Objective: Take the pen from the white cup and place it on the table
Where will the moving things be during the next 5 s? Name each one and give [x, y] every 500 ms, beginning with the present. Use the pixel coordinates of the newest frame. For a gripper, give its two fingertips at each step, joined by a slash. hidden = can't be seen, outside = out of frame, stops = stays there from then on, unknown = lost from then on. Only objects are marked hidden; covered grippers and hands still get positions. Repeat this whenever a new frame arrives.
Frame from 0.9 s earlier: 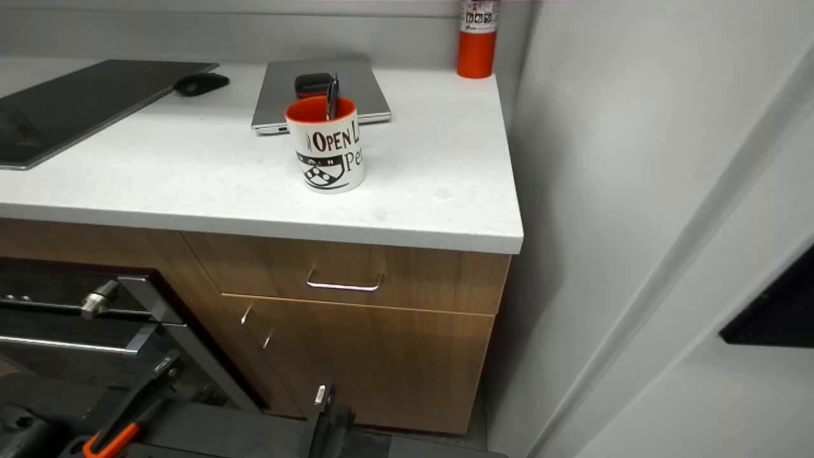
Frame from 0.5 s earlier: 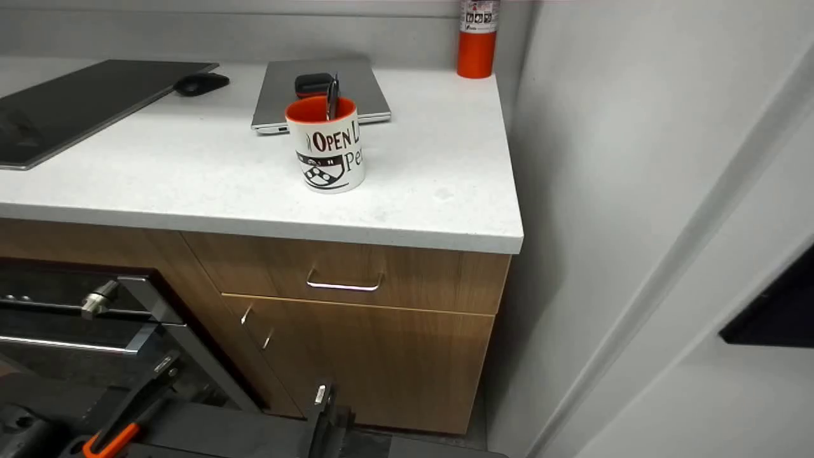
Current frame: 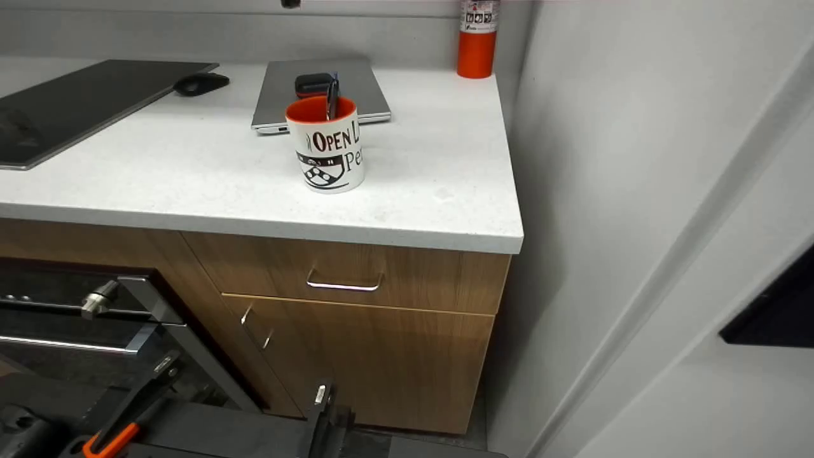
black pen: [329, 122] [329, 122] [329, 122] [329, 122] [330, 122] [332, 120] [329, 108] [326, 62] [369, 28] [376, 34] [391, 60]
black robot gripper: [216, 0]/[291, 6] [251, 21]/[325, 41] [276, 41]/[344, 60] [297, 62]/[358, 81] [313, 82]/[358, 98] [333, 90]/[348, 95] [334, 81]/[346, 86] [331, 24]/[344, 29] outside outside outside

